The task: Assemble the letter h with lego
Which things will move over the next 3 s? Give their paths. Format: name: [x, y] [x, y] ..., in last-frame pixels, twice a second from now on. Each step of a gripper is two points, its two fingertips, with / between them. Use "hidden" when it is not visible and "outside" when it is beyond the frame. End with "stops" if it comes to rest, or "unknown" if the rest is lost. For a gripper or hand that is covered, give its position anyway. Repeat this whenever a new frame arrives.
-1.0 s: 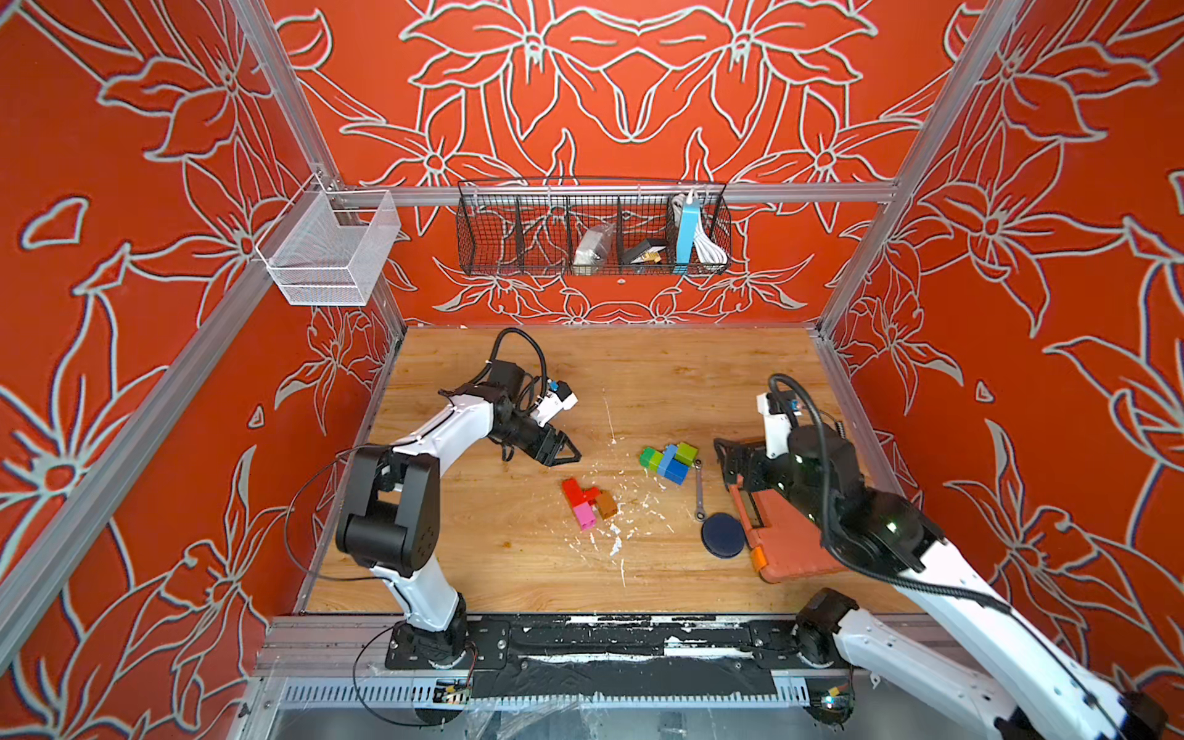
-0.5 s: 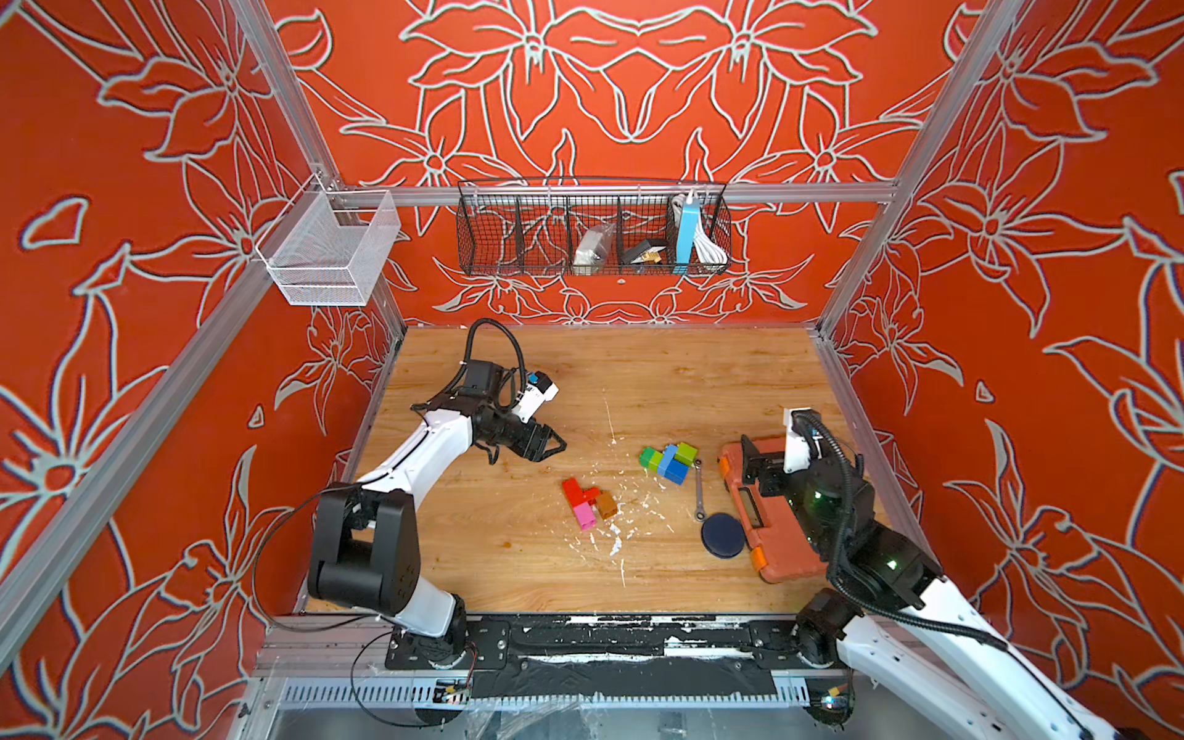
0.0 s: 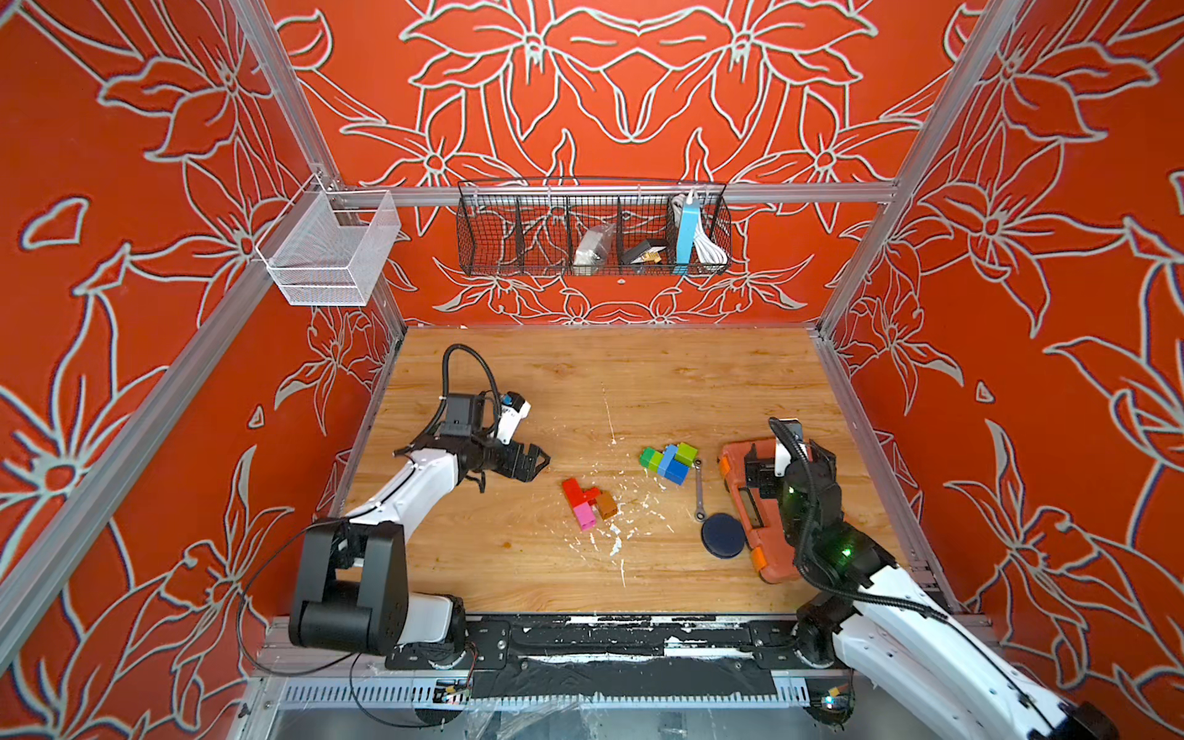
left gripper: [546, 464]/[538, 448] [518, 479]/[522, 446] stops

